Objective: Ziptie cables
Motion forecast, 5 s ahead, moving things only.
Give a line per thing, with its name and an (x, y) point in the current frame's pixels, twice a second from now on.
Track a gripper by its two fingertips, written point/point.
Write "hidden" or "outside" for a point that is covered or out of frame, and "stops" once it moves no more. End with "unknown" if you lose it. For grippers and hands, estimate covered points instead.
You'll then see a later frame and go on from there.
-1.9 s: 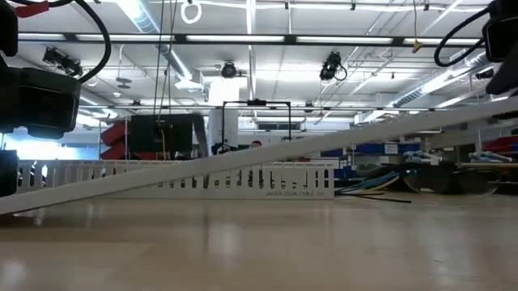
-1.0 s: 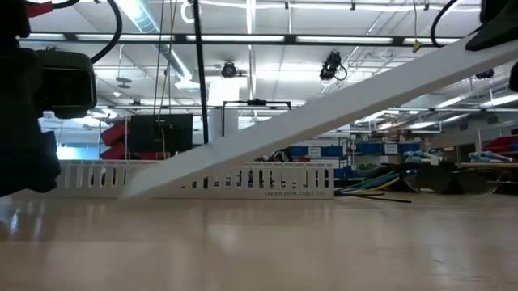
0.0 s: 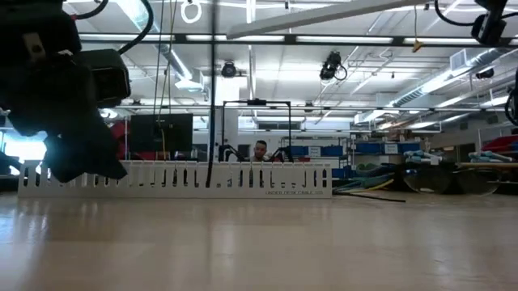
long white duct cover: (356, 7) (368, 97) (350, 92) (332, 92) (322, 108) (319, 119) (331, 105) (346, 96) (356, 97) (362, 101) (364, 112)
black zip tie: (213, 93) (211, 166) (212, 158) (213, 151) (213, 154) (213, 156) (213, 153) (213, 154) (213, 155) (213, 156) (191, 156)
robot's left gripper: (121, 175)/(115, 153) (156, 104)/(137, 84) (189, 94)/(183, 95) (199, 80)/(192, 73) (203, 103)/(195, 96) (214, 131)/(205, 126) (208, 138)/(201, 132) (211, 147)/(205, 142) (212, 162)/(205, 161) (229, 147)/(224, 145) (247, 123)/(244, 118)
robot's right gripper: outside (452, 47)/(452, 47) (441, 51)/(441, 51) (427, 78)/(427, 78) (416, 90)/(416, 90) (411, 98)/(411, 98) (415, 79)/(415, 79) (436, 51)/(436, 51) (441, 55)/(441, 55) (446, 61)/(446, 61) (449, 81)/(449, 81)

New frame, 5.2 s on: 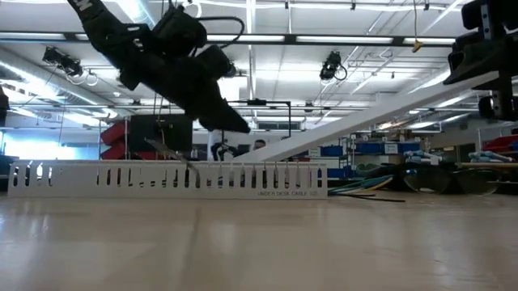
long white duct cover: (364, 119) (364, 121) (364, 132) (368, 164) (371, 181) stops
black zip tie: (177, 156) (177, 151) (176, 120) (173, 116) (170, 128) (170, 131) stops
robot's left gripper: (250, 131)/(248, 126) (254, 146)/(251, 143) (254, 146)/(251, 143) (254, 146)/(251, 143) (254, 146)/(251, 143) (250, 152)/(245, 152) stops
robot's right gripper: (448, 84)/(448, 84) (445, 78)/(446, 86) (438, 75)/(441, 98) (423, 55)/(419, 76) (384, 93)/(376, 105) (375, 156)/(366, 154) (341, 143)/(335, 138) (346, 156)/(339, 145) (326, 147)/(322, 139) (341, 159)/(333, 147) (360, 172)/(344, 157)

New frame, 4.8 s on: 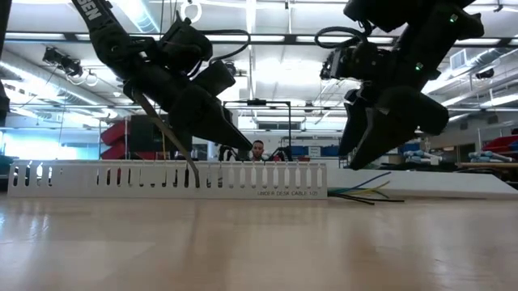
long white duct cover: (371, 181) (371, 181) (371, 181) (371, 181) (371, 181) (371, 181) (370, 172) (369, 159) (374, 149) (382, 142) (393, 141)
white slotted cable duct: (168, 179) (168, 179) (168, 179) (168, 179) (168, 179) (174, 179) (181, 178) (186, 176) (188, 178) stops
black zip tie: (169, 134) (169, 134) (169, 134) (171, 134) (171, 135) (168, 138) (162, 136) (156, 134) (150, 143) (143, 147) (139, 145)
robot's left gripper: (252, 149)/(249, 149) (250, 152)/(247, 152) (250, 152)/(247, 152) (250, 152)/(247, 152) (250, 152)/(247, 152) (250, 152)/(246, 152) (250, 152)/(246, 153) (249, 153)/(246, 153) (250, 153)/(246, 154) (246, 125)/(244, 126) (232, 131)/(228, 133)
robot's right gripper: (350, 166)/(337, 153) (382, 181)/(364, 164) (393, 187)/(374, 170) (393, 193)/(375, 171) (389, 199)/(374, 176) (384, 194)/(373, 176) (373, 182)/(364, 166) (367, 167)/(359, 150) (364, 162)/(359, 145) (385, 150)/(379, 141) (404, 142)/(400, 137)

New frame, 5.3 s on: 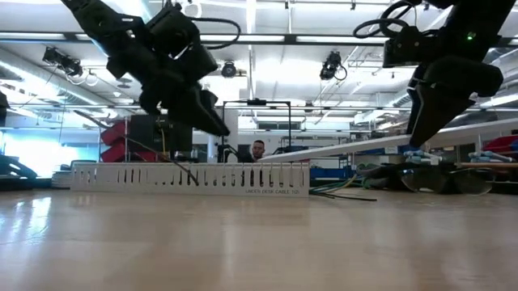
long white duct cover: (397, 141) (397, 118) (404, 115) (407, 121) (408, 139) (410, 145) (412, 141) (423, 143) (433, 144) stops
black zip tie: (139, 145) (138, 145) (139, 145) (144, 146) (145, 145) (145, 149) (145, 163) (141, 161) (137, 166) (141, 165) (146, 160)
robot's left gripper: (229, 135)/(222, 135) (236, 150)/(231, 150) (245, 149)/(235, 152) (259, 174)/(251, 181) (261, 176)/(253, 183) (257, 180)/(249, 187) (243, 192)/(232, 199) (232, 200)/(220, 204) (231, 202)/(219, 206) (245, 193)/(236, 196) (268, 171)/(264, 169)
robot's right gripper: (411, 144)/(406, 139) (411, 121)/(407, 121) (432, 111)/(424, 117) (439, 121)/(432, 125) (450, 138)/(440, 141) (450, 146)/(439, 147) (452, 138)/(439, 140) (475, 143)/(459, 144) (491, 144)/(473, 144) (487, 142)/(470, 142) (487, 142)/(471, 142)

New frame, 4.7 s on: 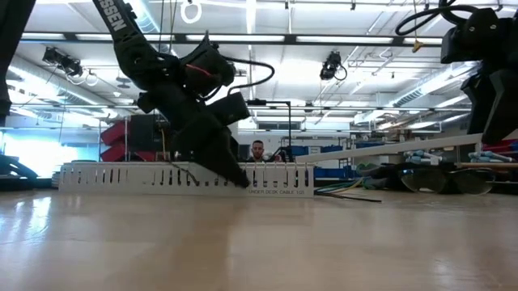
long white duct cover: (435, 144) (435, 144) (435, 143) (437, 141) (439, 139) (441, 136) (444, 135) stops
black zip tie: (146, 160) (145, 160) (141, 160) (135, 159) (130, 159) (124, 155) (116, 140) (120, 154) (122, 162) (117, 158) (112, 155)
robot's left gripper: (253, 187)/(247, 187) (273, 167)/(269, 165) (281, 179)/(279, 180) (273, 189)/(270, 192) (272, 191)/(268, 193) (270, 193)/(263, 195) (270, 194)/(263, 196) (278, 188)/(271, 187) (291, 175)/(284, 175) (296, 172)/(292, 173) (308, 157)/(304, 161)
robot's right gripper: (487, 142)/(470, 142) (487, 142)/(471, 142) (487, 142)/(471, 142) (506, 135)/(485, 140) (502, 117)/(480, 126) (507, 128)/(485, 134) outside/(495, 133) stops

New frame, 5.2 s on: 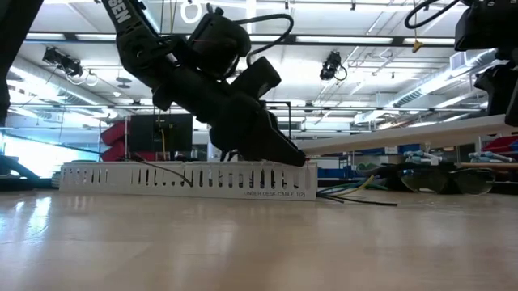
long white duct cover: (445, 133) (445, 133) (446, 140) (449, 144) (458, 140) (460, 139) (459, 141) (459, 143) stops
robot's left gripper: (305, 159)/(304, 163) (295, 173)/(293, 179) (295, 174)/(292, 179) (289, 182)/(284, 188) (288, 183)/(283, 189) (288, 183)/(283, 189) (289, 182)/(284, 188) (293, 177)/(289, 182) (292, 179)/(287, 184) (292, 179)/(287, 184) (293, 177)/(290, 180)
robot's right gripper: (515, 124)/(492, 132) (516, 124)/(493, 133) (516, 124)/(492, 133) outside/(502, 143) outside outside outside outside outside/(515, 142) outside/(511, 142) outside/(511, 142)

